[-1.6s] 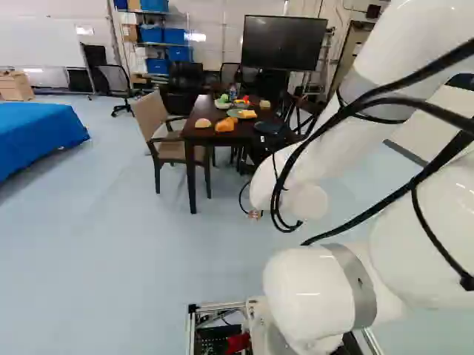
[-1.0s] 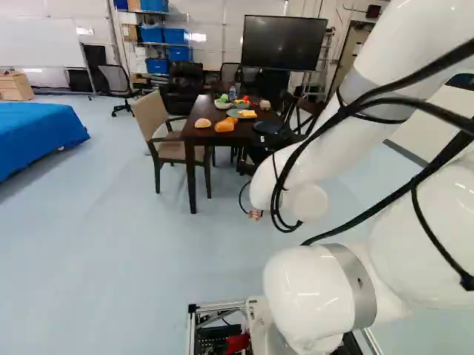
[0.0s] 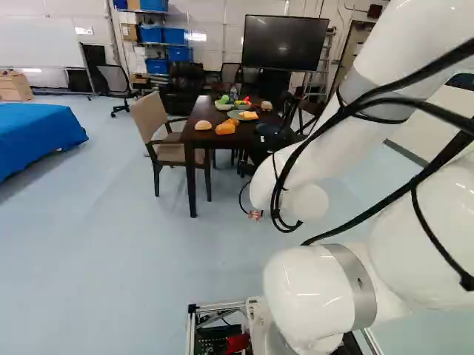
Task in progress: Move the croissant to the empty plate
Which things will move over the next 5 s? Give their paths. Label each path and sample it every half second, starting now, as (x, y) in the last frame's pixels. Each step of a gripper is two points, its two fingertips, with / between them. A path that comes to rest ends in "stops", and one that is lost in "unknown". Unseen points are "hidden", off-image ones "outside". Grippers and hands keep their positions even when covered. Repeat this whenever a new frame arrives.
golden croissant: (231, 123) (230, 127) (230, 132) (229, 136) (228, 143) (225, 152) (224, 160) stops
robot's right gripper: (245, 163)/(277, 163) (245, 163)/(277, 163) (245, 163)/(277, 163) (245, 163)/(277, 163) (245, 163)/(277, 163) (245, 163)/(277, 163) (245, 163)/(277, 163) (245, 163)/(277, 163) (244, 158)/(276, 157) (243, 152)/(274, 153) (239, 149)/(269, 151)

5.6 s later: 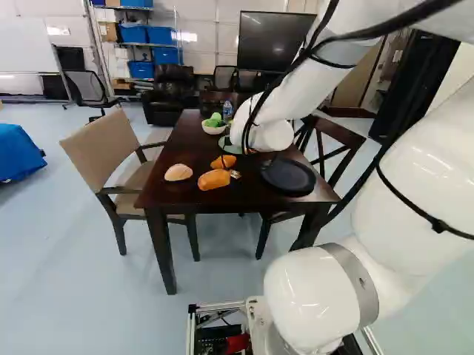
robot's right gripper: (232, 144)/(261, 148) (222, 142)/(251, 146) (213, 144)/(241, 148) (211, 144)/(239, 147) (211, 148)/(240, 152) (214, 150)/(242, 154) (213, 152)/(240, 157) (213, 152)/(239, 162) (215, 151)/(238, 166) (217, 150)/(237, 167) (216, 147)/(236, 164)

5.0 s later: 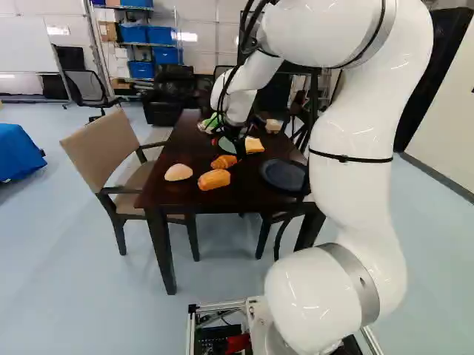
robot's right gripper: (216, 147)/(236, 164) (217, 150)/(237, 166) (217, 149)/(238, 165) (218, 146)/(241, 162) (219, 147)/(242, 161) (221, 146)/(241, 162) (218, 147)/(238, 161) (218, 153)/(238, 166) (218, 155)/(238, 168) (218, 156)/(237, 168) (220, 159)/(235, 168)

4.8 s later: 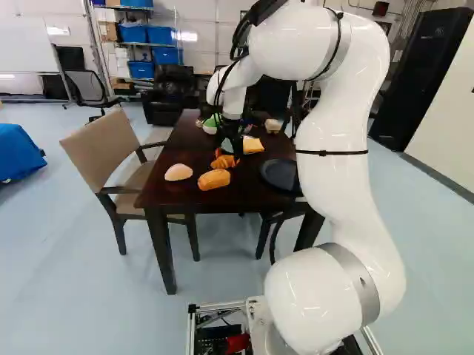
golden croissant: (224, 162) (224, 162) (224, 162) (224, 162) (224, 161) (226, 159) (236, 155) (248, 151) (259, 150) (270, 150) (279, 154)
robot's right gripper: (219, 158)/(236, 168) (221, 160)/(234, 168) (222, 161)/(232, 168) (224, 163)/(230, 167) (224, 163)/(230, 167) (225, 159)/(231, 164) (237, 155)/(243, 160) (249, 151)/(255, 156) (260, 150)/(266, 155) (271, 150)/(277, 155) (283, 154)/(288, 159)

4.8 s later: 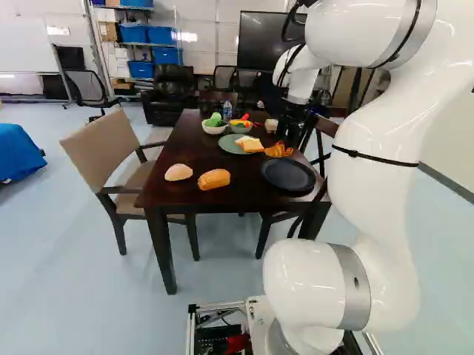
golden croissant: (278, 152) (280, 158) (282, 162) (282, 165) stops
robot's right gripper: (279, 152)/(284, 157) (283, 158)/(288, 163) (283, 164)/(288, 169) (281, 161)/(291, 170) (279, 155)/(296, 171) (279, 153)/(296, 169) (281, 147)/(299, 164) (281, 141)/(300, 158) (284, 135)/(305, 152) stops

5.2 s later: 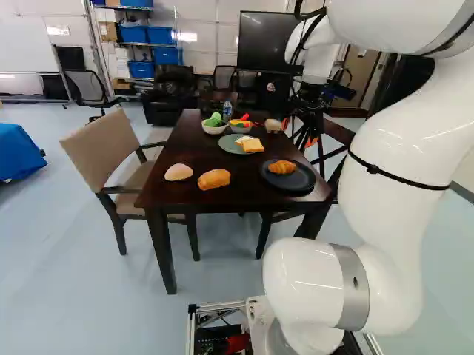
golden croissant: (282, 167) (281, 164) (279, 161) (277, 157) (274, 150) (270, 143) (268, 139) stops

